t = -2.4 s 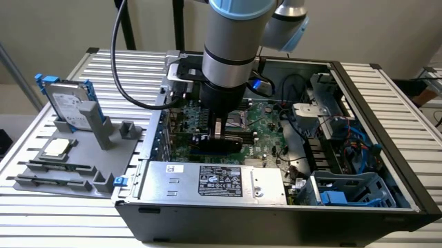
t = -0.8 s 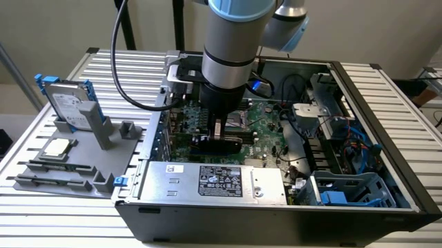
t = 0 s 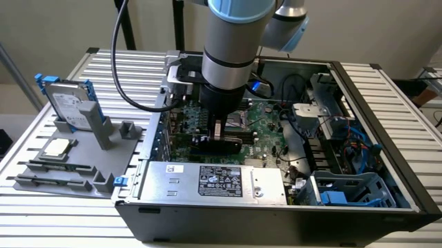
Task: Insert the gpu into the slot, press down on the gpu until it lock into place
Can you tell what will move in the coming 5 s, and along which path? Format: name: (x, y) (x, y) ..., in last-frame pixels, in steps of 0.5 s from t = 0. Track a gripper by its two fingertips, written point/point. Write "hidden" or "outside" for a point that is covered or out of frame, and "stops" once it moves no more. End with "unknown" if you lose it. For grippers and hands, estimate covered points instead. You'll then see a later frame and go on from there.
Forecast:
gripper: (212, 137)/(212, 143) (212, 136)/(212, 143) (212, 131)/(212, 139) (212, 124)/(212, 133) (212, 123)/(212, 129) (212, 126)/(212, 126) (212, 126)/(212, 126) (212, 126)/(212, 126) (211, 126)/(211, 126) (208, 127)/(208, 127) (208, 128)/(208, 128)

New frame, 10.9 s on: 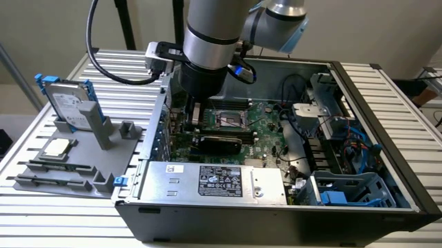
gripper: (190, 128)/(190, 128) (184, 128)/(184, 128) (179, 128)/(179, 128) (176, 127)/(176, 127) stops

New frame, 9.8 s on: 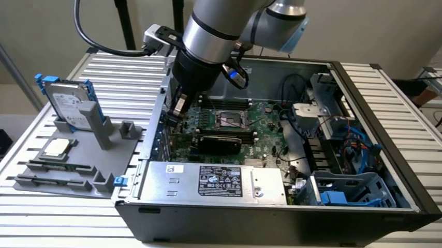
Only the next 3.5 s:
gripper: (173, 123)/(173, 123) (173, 124)/(173, 124) (173, 124)/(173, 124) (176, 123)/(176, 123) (180, 122)/(180, 122) (188, 123)/(188, 123) (199, 125)/(199, 125) (208, 125)/(208, 126)

